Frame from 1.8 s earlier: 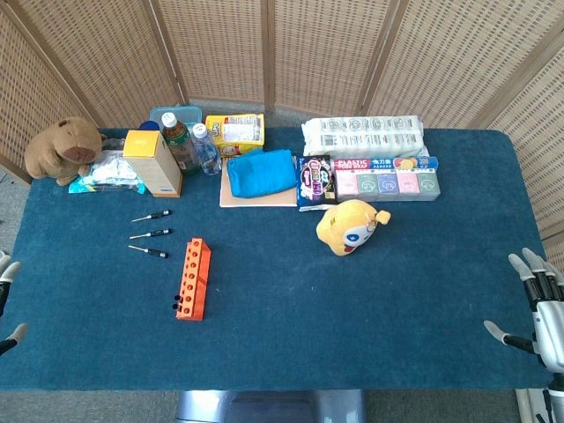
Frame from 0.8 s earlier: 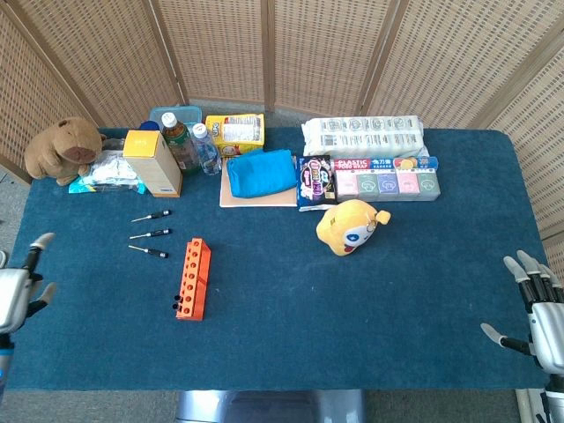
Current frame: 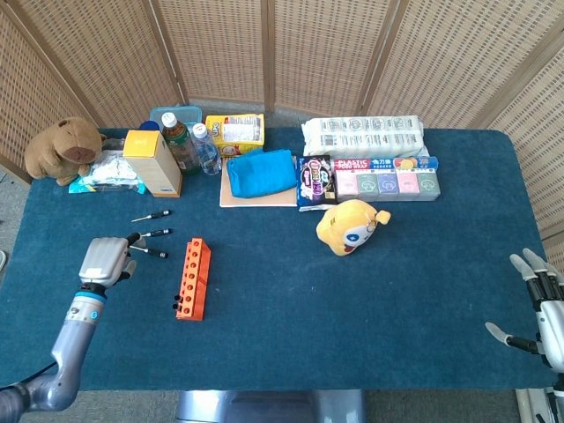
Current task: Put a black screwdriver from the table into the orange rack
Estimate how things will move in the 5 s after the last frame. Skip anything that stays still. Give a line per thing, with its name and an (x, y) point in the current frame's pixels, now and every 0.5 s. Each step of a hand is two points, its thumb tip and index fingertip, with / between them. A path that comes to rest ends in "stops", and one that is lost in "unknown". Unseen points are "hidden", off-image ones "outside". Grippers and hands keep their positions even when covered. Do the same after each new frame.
black screwdriver: (152, 252) (152, 252) (152, 252) (152, 252) (152, 252) (152, 252) (152, 252) (154, 248) (154, 246) (145, 247) (135, 255)
left robot hand: (135, 262)/(144, 244) (147, 260)/(156, 244) (154, 258)/(161, 246) (158, 257)/(163, 249) (161, 256)/(165, 250) (163, 256)/(166, 250) (164, 255)/(167, 251) (163, 256)/(166, 252) (160, 256)/(163, 252) (148, 257)/(152, 252) (133, 265)/(138, 259)

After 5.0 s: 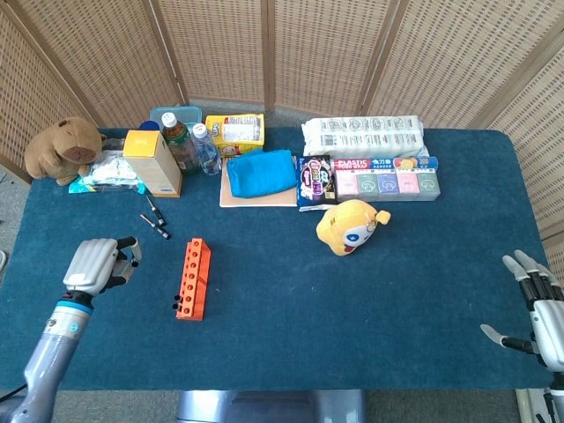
black screwdriver: (135, 255) (139, 263) (150, 279) (159, 278) (160, 281) (159, 287) (162, 285) (166, 285) (169, 287) (172, 289) (174, 292)
left robot hand: (133, 265)/(138, 259) (133, 275)/(138, 269) (144, 287)/(147, 280) (152, 283)/(155, 276) (153, 285)/(156, 277) (152, 291)/(155, 282) (155, 289)/(157, 281) (159, 289)/(161, 281) (162, 290)/(165, 282) (165, 292)/(167, 283) (166, 294)/(168, 286)

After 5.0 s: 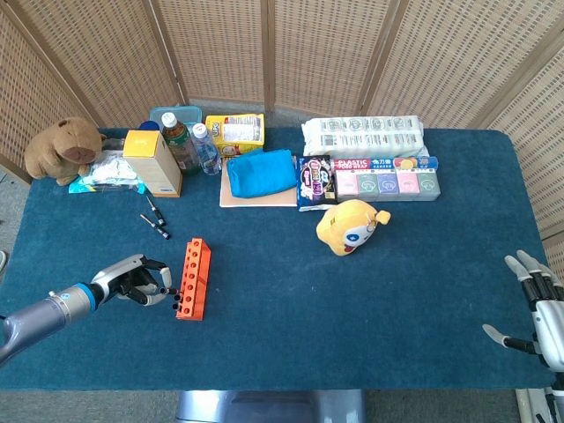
black screwdriver: (174, 292) (172, 289) (174, 290) (175, 290) (176, 290) (187, 286) stops
left robot hand: (166, 294)/(168, 286) (164, 293)/(167, 284) (166, 294)/(169, 285) (167, 294)/(170, 286) (168, 294)/(170, 286) (168, 294)/(182, 274) (167, 288)/(180, 244) (153, 286)/(166, 263) (142, 297)/(150, 268) (152, 291)/(152, 270) (161, 281)/(154, 271)

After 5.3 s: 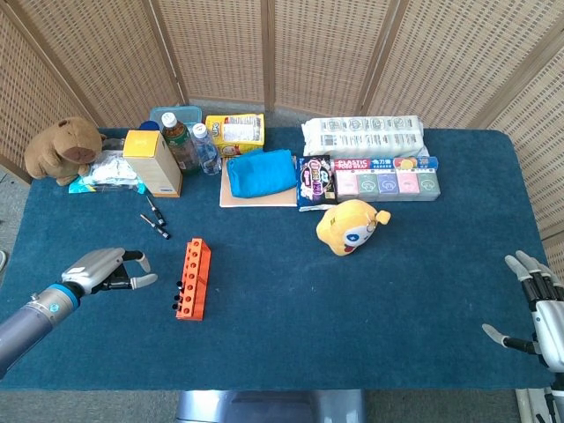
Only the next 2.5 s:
left robot hand: (157, 277)/(149, 271) (174, 276)/(166, 271) (190, 279)/(180, 274) (199, 283)/(187, 278) (198, 286)/(186, 282) (194, 283)/(182, 279)

